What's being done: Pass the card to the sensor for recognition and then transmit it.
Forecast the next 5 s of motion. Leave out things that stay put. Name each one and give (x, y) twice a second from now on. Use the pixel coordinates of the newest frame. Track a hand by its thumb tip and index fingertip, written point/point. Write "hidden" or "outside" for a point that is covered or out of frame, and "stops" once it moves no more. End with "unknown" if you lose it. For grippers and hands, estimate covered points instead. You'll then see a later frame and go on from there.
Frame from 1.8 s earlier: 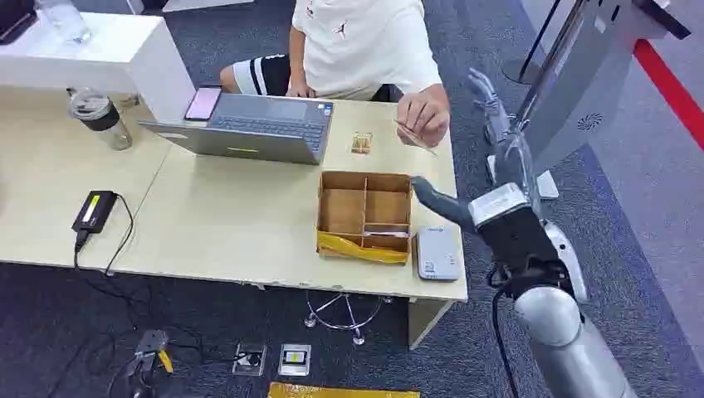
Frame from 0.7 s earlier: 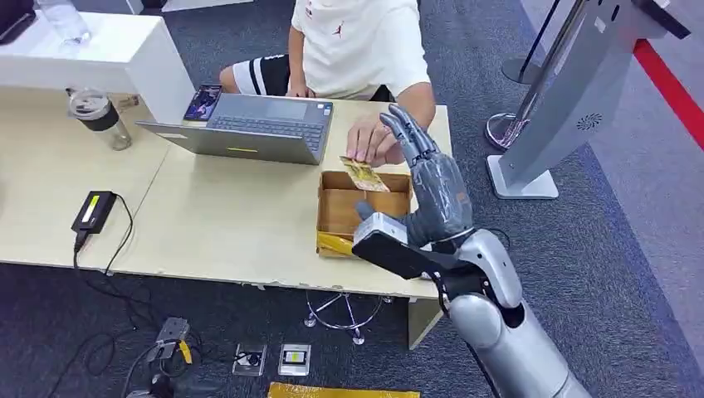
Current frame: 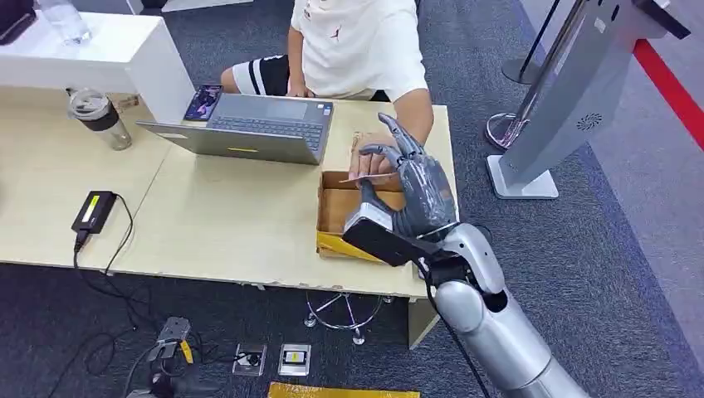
yellow card: (368, 178) (393, 197) (424, 214) (437, 237) (448, 218) (459, 199) (471, 179) (422, 65) (392, 93) (330, 73) (294, 60)
right robot hand: (364, 181)/(361, 151) (380, 206)/(382, 191) (420, 222)/(412, 211) (439, 248)/(433, 231) (448, 230)/(444, 211) (457, 211)/(455, 192) (466, 192)/(465, 173) (420, 86)/(408, 59) (387, 106)/(383, 88) (389, 101)/(401, 70) (384, 133)/(410, 82)
human hand on the right: (362, 178)/(351, 178) (344, 124)/(334, 115) (378, 158)/(383, 168) (392, 167)/(399, 177) (393, 166)/(402, 177) (394, 165)/(404, 176) (395, 164)/(406, 176) (374, 118)/(375, 130) (376, 108)/(361, 123) (330, 82)/(321, 92) (304, 72)/(300, 80)

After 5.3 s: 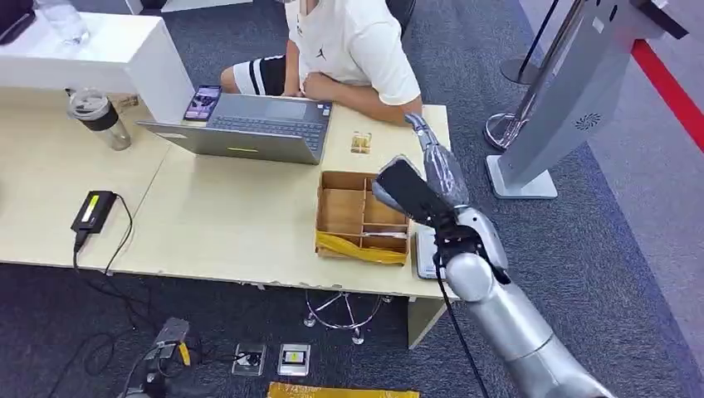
yellow card: (385, 233) (385, 233) (385, 233) (385, 233) (385, 233) (385, 233) (385, 233) (385, 235) (384, 228) (380, 203) (367, 167)
right robot hand: (376, 185)/(408, 117) (377, 227)/(409, 148) (354, 246)/(377, 176) (346, 244)/(369, 186) (353, 239)/(378, 188) (362, 234)/(388, 190) (371, 237)/(387, 207) (380, 242)/(381, 227) (376, 235)/(374, 224) (374, 208)/(373, 200) (362, 171)/(360, 162)

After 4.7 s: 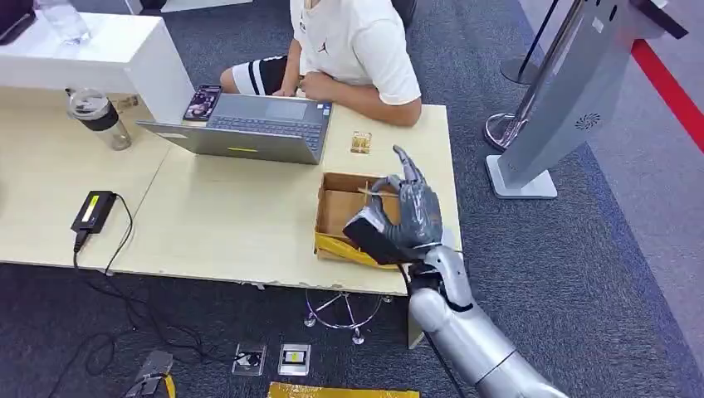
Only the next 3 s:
yellow card: hidden hidden (297, 57) (292, 61) (297, 70) stops
yellow card: (378, 194) (360, 149) (341, 105) (346, 114) (348, 116) (362, 161) (379, 218)
right robot hand: (374, 198)/(372, 190) (354, 153)/(352, 144) (335, 108)/(332, 97) (338, 129)/(340, 90) (377, 133)/(400, 89) (470, 179)/(508, 150) (575, 239)/(626, 226)
human hand on the right: (303, 79)/(301, 91) (317, 87)/(318, 74) (331, 95)/(335, 57) (348, 106)/(339, 109) (358, 115)/(349, 127) (371, 160)/(367, 169) (385, 213)/(385, 221)
human hand on the left: (293, 93)/(283, 98) (296, 76)/(288, 81) (299, 58)/(293, 64) (297, 58)/(290, 62) (300, 66)/(293, 71) stops

